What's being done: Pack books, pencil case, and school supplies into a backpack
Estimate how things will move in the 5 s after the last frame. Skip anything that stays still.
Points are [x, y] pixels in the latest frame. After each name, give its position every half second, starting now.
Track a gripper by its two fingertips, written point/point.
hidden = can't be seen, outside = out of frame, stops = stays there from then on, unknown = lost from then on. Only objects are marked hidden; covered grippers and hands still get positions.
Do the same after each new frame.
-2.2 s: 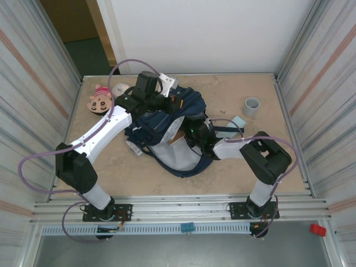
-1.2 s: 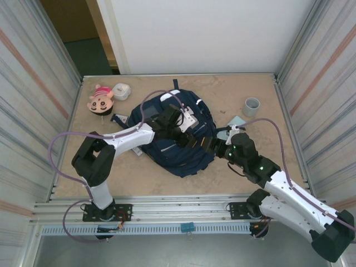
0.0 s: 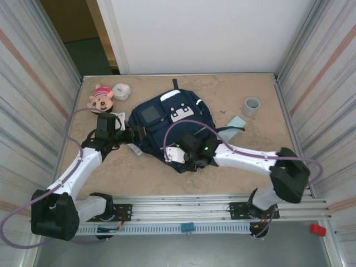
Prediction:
navy blue backpack: [172, 129] [173, 120] [174, 117] [174, 117] [174, 117] [168, 117] [166, 121] stops
robot's left gripper: [131, 133]/[144, 131] [135, 134]/[145, 133] [146, 136]/[152, 138] [152, 133]/[152, 133] [159, 136]/[159, 136] [166, 144]/[166, 144] [163, 149]/[163, 150] [164, 156]/[165, 156] [177, 162]/[180, 164] [157, 139]/[164, 154] [161, 149]/[162, 160]
robot's right gripper: [180, 160]/[180, 159] [190, 134]/[190, 133] [190, 131]/[191, 130] [190, 130]/[190, 130] [189, 130]/[189, 129] [180, 134]/[181, 133] [188, 138]/[199, 142] [187, 141]/[193, 148] [185, 143]/[189, 148] [190, 137]/[200, 142] [188, 148]/[198, 149]

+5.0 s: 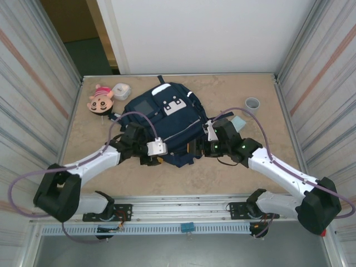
robot's left gripper: [161, 149]/[162, 160] [170, 152]/[170, 152] [172, 153]/[172, 153] [172, 152]/[172, 153] [172, 151]/[172, 152] [172, 151]/[172, 152] [171, 151]/[171, 151] [164, 148]/[164, 149] [170, 141]/[171, 155] [176, 154]/[176, 155] [166, 151]/[166, 153]
robot's right gripper: [188, 148]/[198, 149] [188, 151]/[197, 151] [177, 152]/[186, 151] [177, 149]/[179, 149] [188, 145]/[189, 145] [190, 146]/[193, 146] [194, 146]/[195, 146] [190, 156]/[190, 156] [181, 158]/[182, 158] [183, 156]/[183, 155] [192, 147]/[193, 147]

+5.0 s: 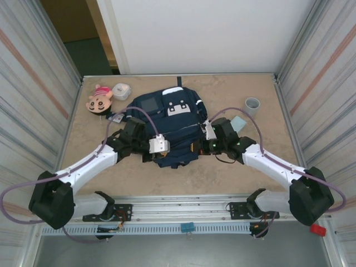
navy blue backpack: [167, 126] [168, 130] [168, 130] [170, 132] [171, 135] [172, 136] [173, 137] [173, 138] [173, 137] [170, 140] [169, 139]
robot's left gripper: [166, 151]/[166, 153] [176, 147]/[177, 159] [177, 148]/[177, 149] [171, 154]/[171, 154] [170, 152]/[170, 153] [176, 155]/[176, 156] [174, 137]/[177, 152] [176, 145]/[180, 160] [181, 151]/[181, 152] [168, 141]/[168, 142] [167, 135]/[167, 136]
robot's right gripper: [192, 147]/[193, 147] [188, 154]/[189, 154] [197, 145]/[197, 145] [208, 138]/[208, 138] [208, 132]/[209, 132] [210, 123]/[218, 126] [200, 142]/[211, 145] [200, 148]/[211, 153] [200, 148]/[211, 152] [209, 135]/[220, 134] [195, 140]/[206, 134]

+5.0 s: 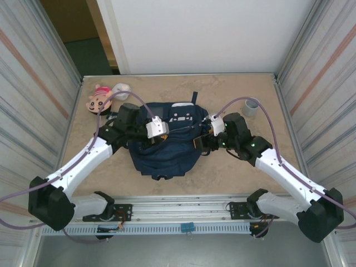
robot's left gripper: [167, 135]/[167, 136] [169, 131]/[169, 132] [172, 134]/[172, 135] [167, 141]/[167, 142] [164, 149]/[164, 150] stops
robot's right gripper: [195, 140]/[206, 134] [172, 158]/[179, 146] [173, 163]/[182, 154] [187, 154]/[196, 143] [201, 129]/[209, 126] [197, 131]/[202, 131] [198, 135]/[199, 135] [200, 133]/[202, 133] stops

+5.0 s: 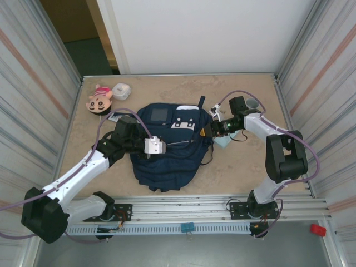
navy blue backpack: [170, 145] [170, 145] [170, 142] [171, 139] [173, 136] [175, 135] [177, 135] [178, 137] [179, 139] [178, 139] [175, 139]
robot's left gripper: [165, 147]/[165, 148] [165, 147]/[165, 148] [166, 143]/[166, 144] [169, 135]/[169, 136] [178, 132]/[179, 133] [183, 129]/[184, 130] [182, 128]/[182, 129] [183, 134]/[184, 135] [178, 132]/[182, 137] [167, 159]/[175, 161] [170, 162]/[180, 163]
robot's right gripper: [201, 133]/[203, 133] [203, 133]/[203, 133] [202, 132]/[203, 132] [199, 135]/[200, 135] [193, 142]/[193, 141] [179, 150]/[184, 147] [194, 135]/[205, 139] [187, 125]/[194, 133] [188, 127]/[190, 129] [186, 127]/[187, 128] [182, 127]/[184, 128]

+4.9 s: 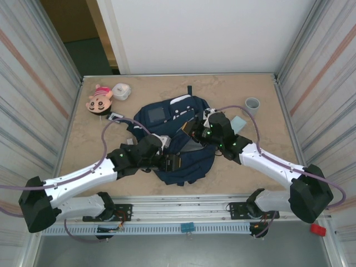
navy blue backpack: [175, 139] [175, 139] [175, 139] [176, 139] [175, 139] [175, 139] [175, 139] [179, 138] [180, 138] [180, 141] [183, 146]
robot's left gripper: [169, 162]/[179, 163] [174, 160]/[180, 161] [175, 160]/[181, 161] [178, 161]/[181, 162] [178, 157]/[182, 158] [178, 157]/[183, 159] [179, 158]/[179, 158] [170, 161]/[170, 161] [175, 160]/[176, 160] [162, 151]/[163, 151] [146, 136]/[146, 136]
robot's right gripper: [183, 127]/[184, 129] [182, 126]/[183, 128] [182, 126]/[183, 128] [182, 126]/[183, 128] [182, 127]/[183, 128] [182, 127]/[184, 129] [182, 129]/[184, 130] [193, 124]/[194, 126] [180, 131]/[185, 137] [186, 121]/[187, 122] [186, 115]/[187, 115]

